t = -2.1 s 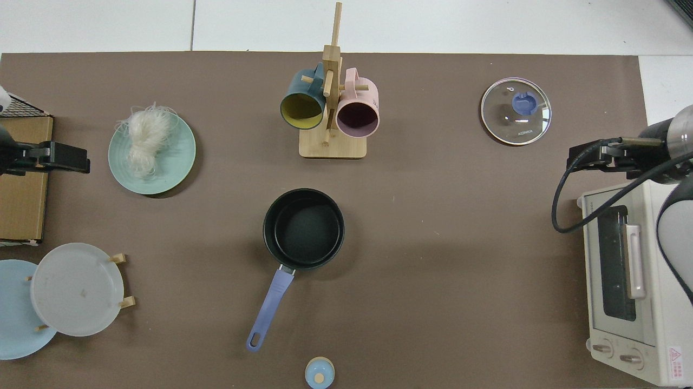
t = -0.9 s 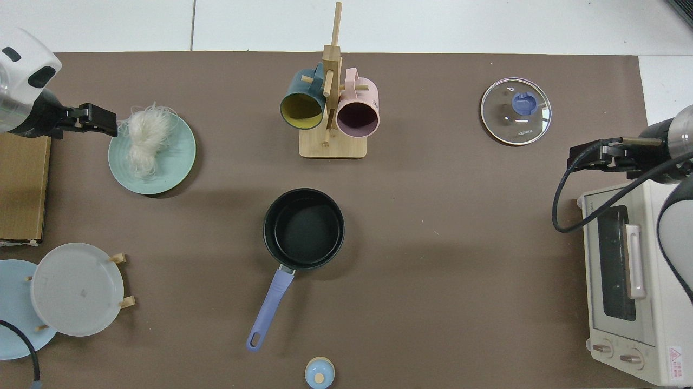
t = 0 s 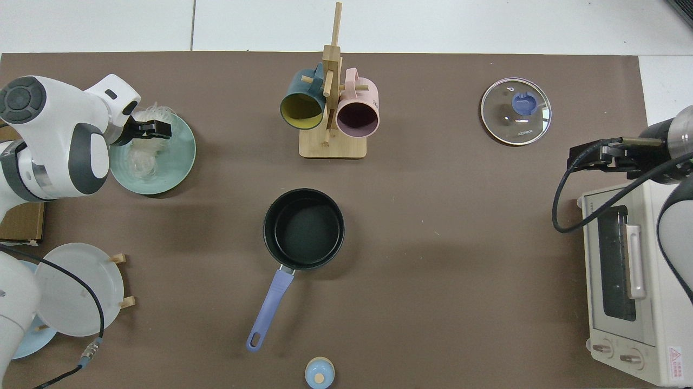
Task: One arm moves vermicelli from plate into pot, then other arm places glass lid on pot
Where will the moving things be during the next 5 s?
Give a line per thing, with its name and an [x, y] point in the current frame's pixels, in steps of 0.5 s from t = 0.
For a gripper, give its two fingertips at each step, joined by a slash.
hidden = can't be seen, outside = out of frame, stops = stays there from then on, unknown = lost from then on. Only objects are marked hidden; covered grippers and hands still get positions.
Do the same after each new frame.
white vermicelli bundle: [147, 139] [146, 140] [135, 135] [127, 140] [192, 174] [268, 215] [291, 229] [301, 231] stops
glass lid with blue knob: [515, 111] [515, 111] [515, 111] [515, 111] [515, 111] [515, 111] [515, 111] [515, 111] [514, 111] [513, 109] [501, 107]
robot's left gripper: [166, 135]/[128, 138] [169, 138]/[140, 140] [157, 135]/[140, 135] [134, 137]/[115, 137] [213, 165]/[194, 166] [287, 205]/[269, 207] [310, 225]/[294, 227] [317, 227]/[299, 229] [306, 208]/[264, 213] [237, 178]/[190, 172] [172, 173]/[118, 165]
robot's right gripper: [630, 173]/[574, 166] [631, 171]/[574, 165] [635, 170]/[578, 163] [637, 158]/[580, 151] [603, 104]/[552, 101] [566, 101]/[522, 101] [545, 105]/[506, 105] [547, 99]/[508, 100] [543, 100]/[505, 101] [534, 100]/[508, 101] [533, 87]/[505, 88]

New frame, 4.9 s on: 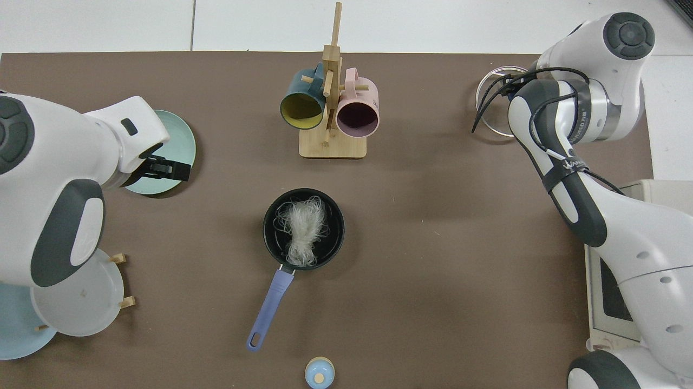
glass lid with blue knob: [511, 103] [461, 125] [377, 176] [326, 214] [309, 226] stops
robot's left gripper: [181, 171]/[129, 161] [139, 186]/[81, 181] [101, 212]/[39, 211] [92, 203]/[33, 203] [107, 204]/[47, 203] stops
robot's right gripper: [533, 91]/[507, 92] [488, 112]/[456, 110] [379, 178]/[346, 174] [327, 219]/[296, 215] [324, 224]/[294, 221] [319, 223]/[290, 220] [320, 222]/[291, 219] [322, 221]/[290, 217] [338, 212]/[294, 205] [478, 184]/[422, 173] [614, 185]/[553, 177]

